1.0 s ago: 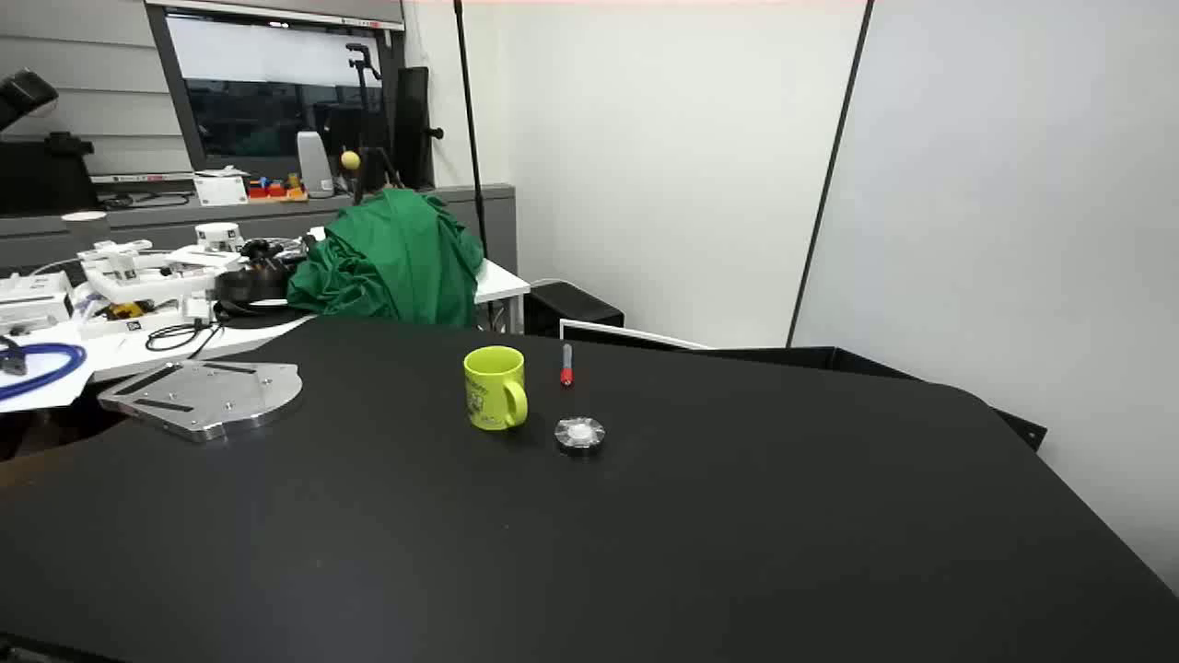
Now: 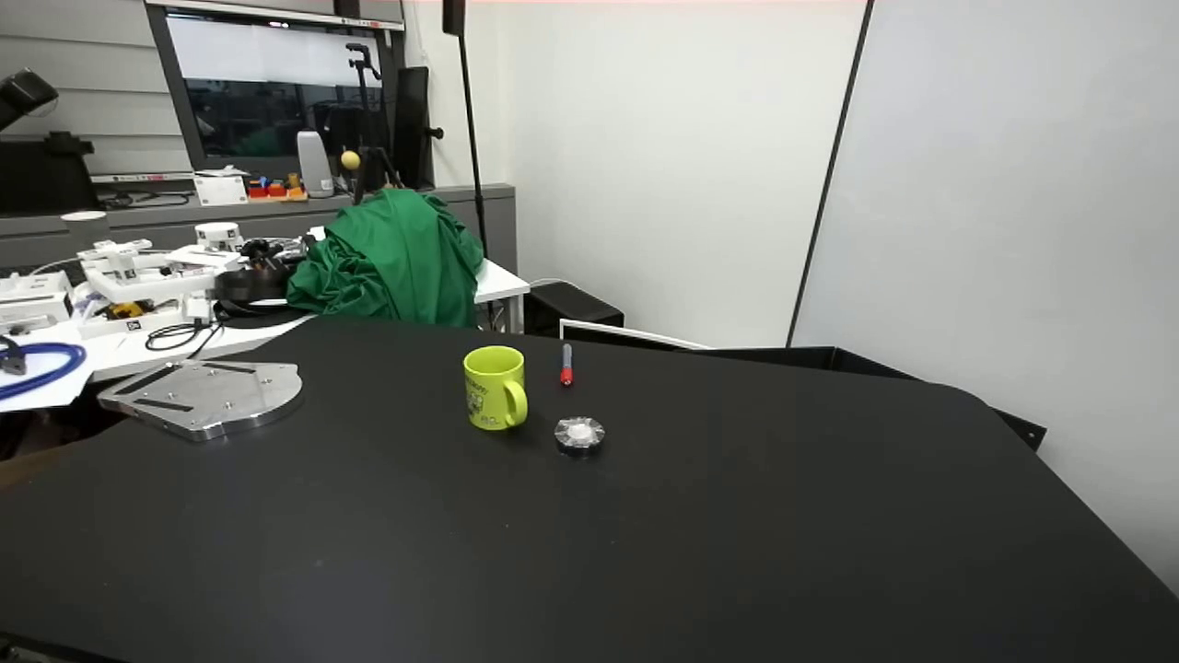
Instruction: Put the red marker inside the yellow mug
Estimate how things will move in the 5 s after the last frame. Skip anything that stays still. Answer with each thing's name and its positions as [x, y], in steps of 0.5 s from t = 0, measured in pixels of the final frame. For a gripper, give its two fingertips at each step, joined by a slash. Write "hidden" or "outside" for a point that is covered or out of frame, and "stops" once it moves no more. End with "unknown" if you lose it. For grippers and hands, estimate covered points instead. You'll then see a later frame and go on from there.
gripper: [453, 33]/[356, 17] [538, 150]/[460, 139] [592, 188]/[529, 182] [588, 219]/[533, 214] [573, 262]/[523, 258] [577, 305]/[527, 302] [590, 336]/[540, 333] [592, 364]/[543, 360] [586, 375]/[547, 372] [574, 380]/[557, 378] [571, 379]/[559, 378]

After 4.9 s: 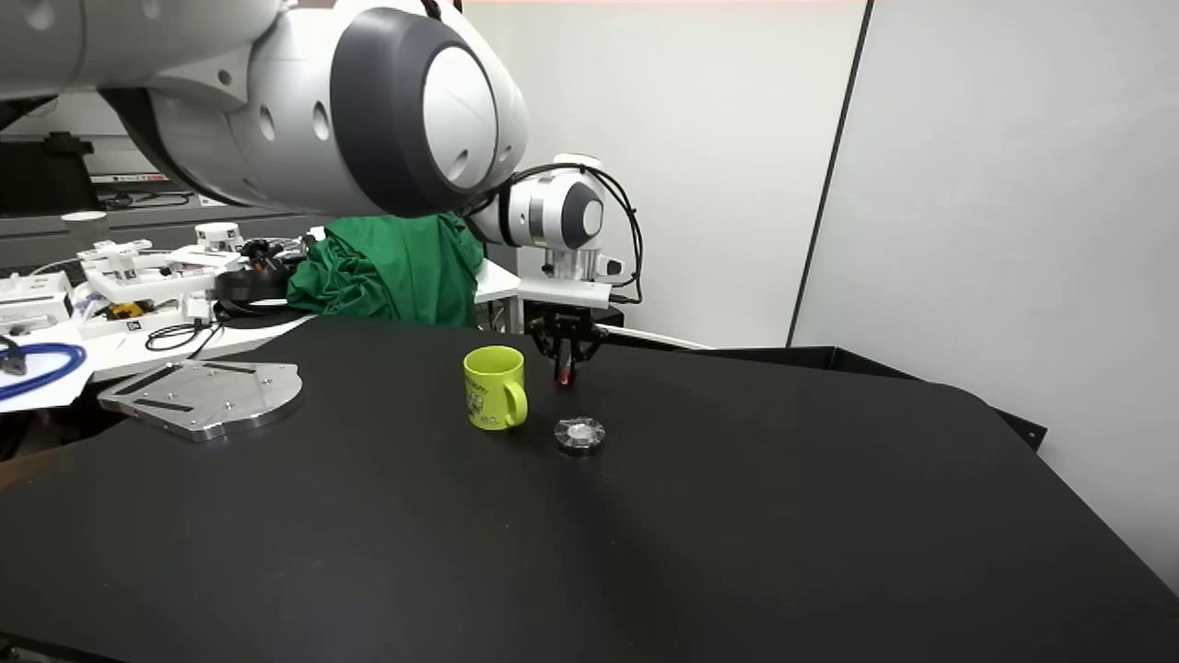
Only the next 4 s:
red-capped marker: [566, 365] [565, 334] [556, 280] [530, 277] [509, 293] [489, 308] [475, 327] [482, 356] [486, 378]
gripper: [571, 380]/[560, 379] [568, 347]/[557, 345] [548, 273]/[536, 272] [511, 272]/[499, 270] [460, 281]/[454, 277] [441, 277]/[436, 273] [448, 305]/[445, 301] [451, 319]/[447, 311] [451, 285]/[441, 266]

